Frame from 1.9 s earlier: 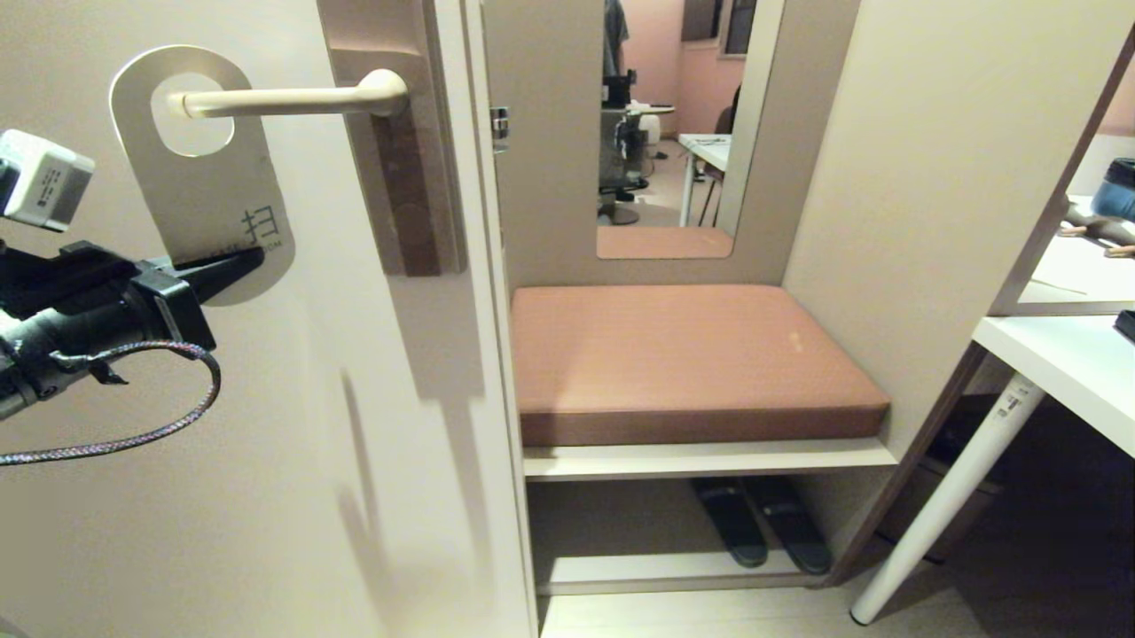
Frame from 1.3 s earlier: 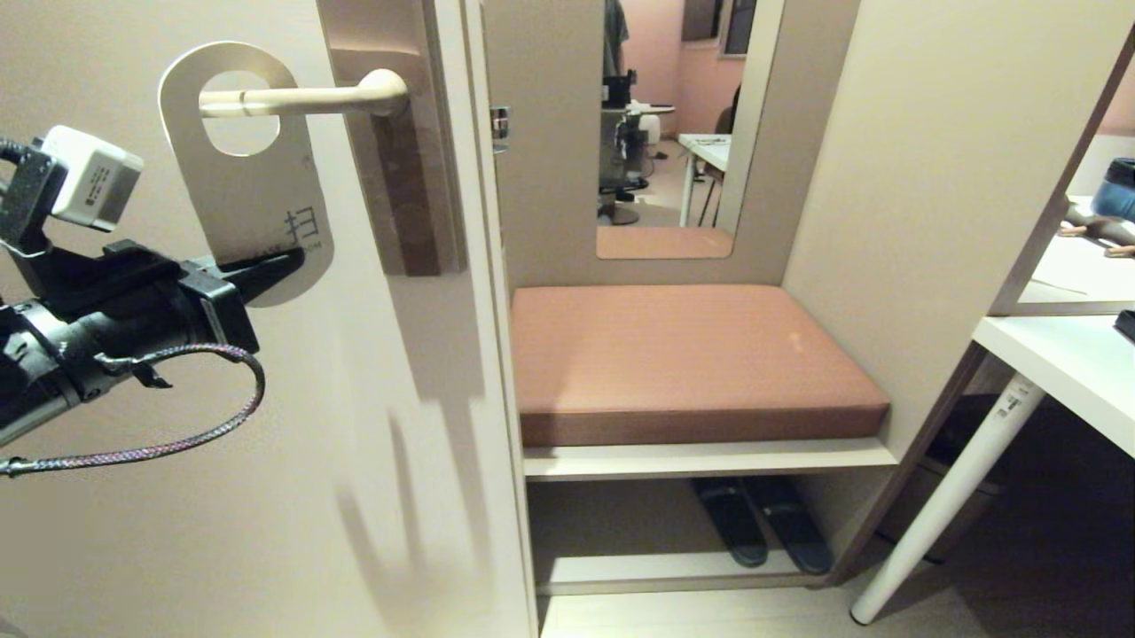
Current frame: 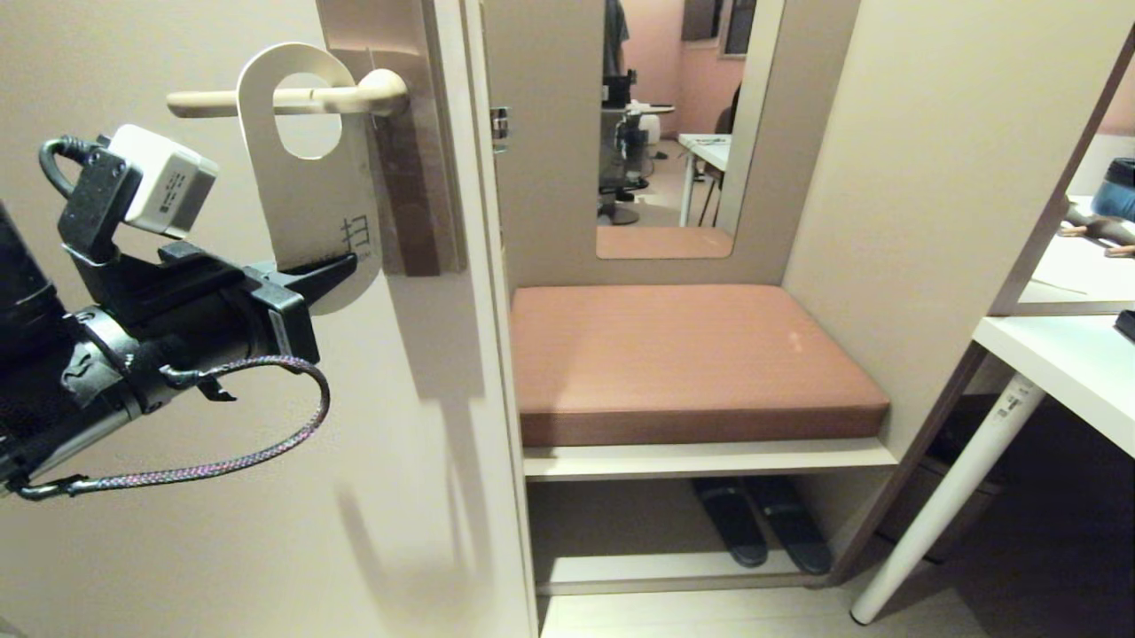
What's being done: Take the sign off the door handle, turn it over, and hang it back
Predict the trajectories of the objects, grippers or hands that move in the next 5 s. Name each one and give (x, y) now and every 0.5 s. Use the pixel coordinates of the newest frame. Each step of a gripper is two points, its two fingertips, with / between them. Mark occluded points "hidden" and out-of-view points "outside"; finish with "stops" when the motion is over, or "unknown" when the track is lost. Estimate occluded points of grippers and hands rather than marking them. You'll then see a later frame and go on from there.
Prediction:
do-not-disturb door hanger sign: (309, 175) (314, 175) (320, 176) (323, 183) (323, 191) (325, 191) (326, 191) (324, 191) (321, 191) (348, 186) (381, 182)
robot's left gripper: (347, 262)/(350, 264) (344, 259)/(347, 260) (350, 263)/(353, 264) (359, 269)/(363, 270) (335, 267)/(398, 287) (285, 268)/(387, 300) (188, 260)/(316, 291) (220, 262)/(292, 281) (290, 202)/(292, 203) (344, 188)/(346, 189) (376, 190)/(379, 190)

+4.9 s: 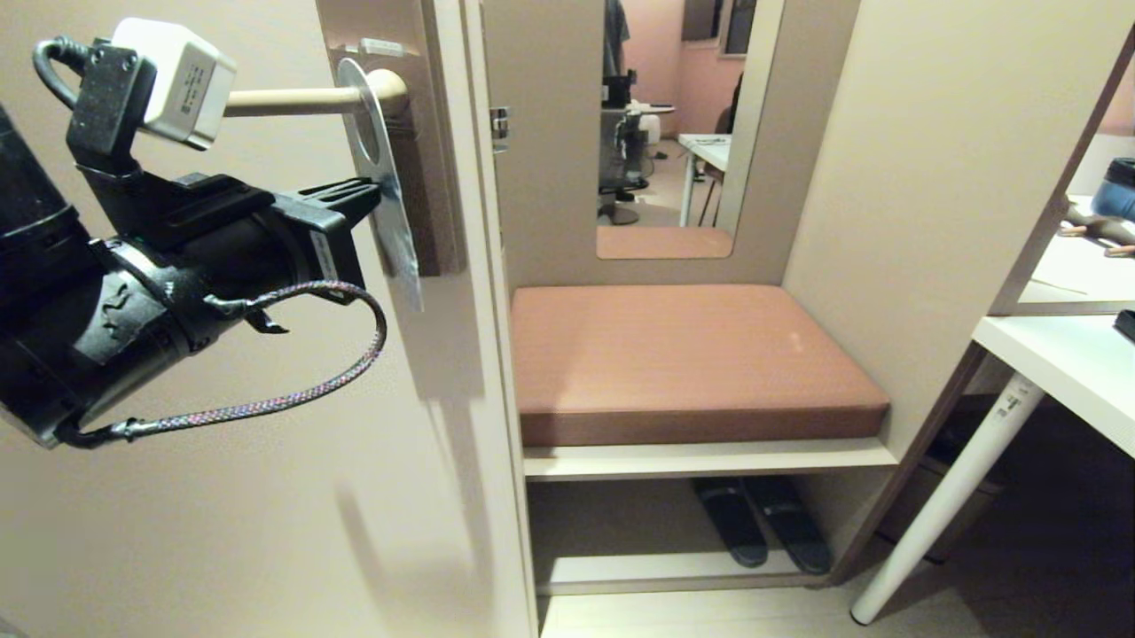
robot's left gripper: (373, 192)/(375, 193) (388, 180)/(390, 181) (401, 189)/(403, 190) (410, 196)/(412, 197) (407, 193)/(410, 194) (348, 278)/(351, 279) (265, 364)/(268, 365) (207, 432)/(210, 433) (148, 527)/(151, 528) (99, 600)/(102, 601) outside

